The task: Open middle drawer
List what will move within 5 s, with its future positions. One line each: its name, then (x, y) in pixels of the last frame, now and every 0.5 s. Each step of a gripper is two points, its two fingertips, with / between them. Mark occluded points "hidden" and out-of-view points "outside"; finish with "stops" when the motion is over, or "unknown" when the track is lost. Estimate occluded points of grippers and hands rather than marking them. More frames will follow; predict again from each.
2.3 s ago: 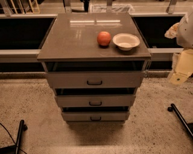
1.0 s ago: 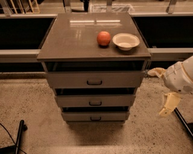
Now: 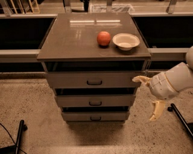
robot gripper: (132, 80)/(149, 121) (126, 84)/(135, 125) (122, 85)/(130, 126) (119, 90)/(122, 126) (117, 95)/(118, 127) (116, 96)/(116, 125) (117, 93)/(117, 120) (117, 92)/(118, 116) (117, 93)/(118, 112) (116, 94)/(117, 109) (114, 98)/(116, 112)

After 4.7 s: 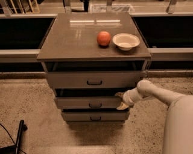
grey drawer with black handle: (95, 100) (95, 102) (95, 106) (95, 107) (95, 108) (95, 108) (95, 108) (95, 108) (95, 109) (95, 110) (95, 111)
robot gripper: (115, 95)/(116, 109) (114, 101)/(116, 114) (113, 109)/(116, 120) (114, 103)/(119, 124) (115, 98)/(121, 127) (114, 97)/(117, 112) (115, 101)/(115, 102) (113, 104)/(114, 106) (110, 110)/(110, 112) (109, 113)/(110, 115) (109, 115)/(110, 117)

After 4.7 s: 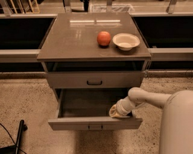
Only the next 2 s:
grey drawer with black handle: (95, 110) (95, 111) (95, 112) (95, 113) (95, 115)
robot gripper: (109, 114)/(110, 116) (108, 116)/(110, 118) (108, 118)/(109, 120) (108, 120)/(109, 122) (108, 122)/(108, 125)

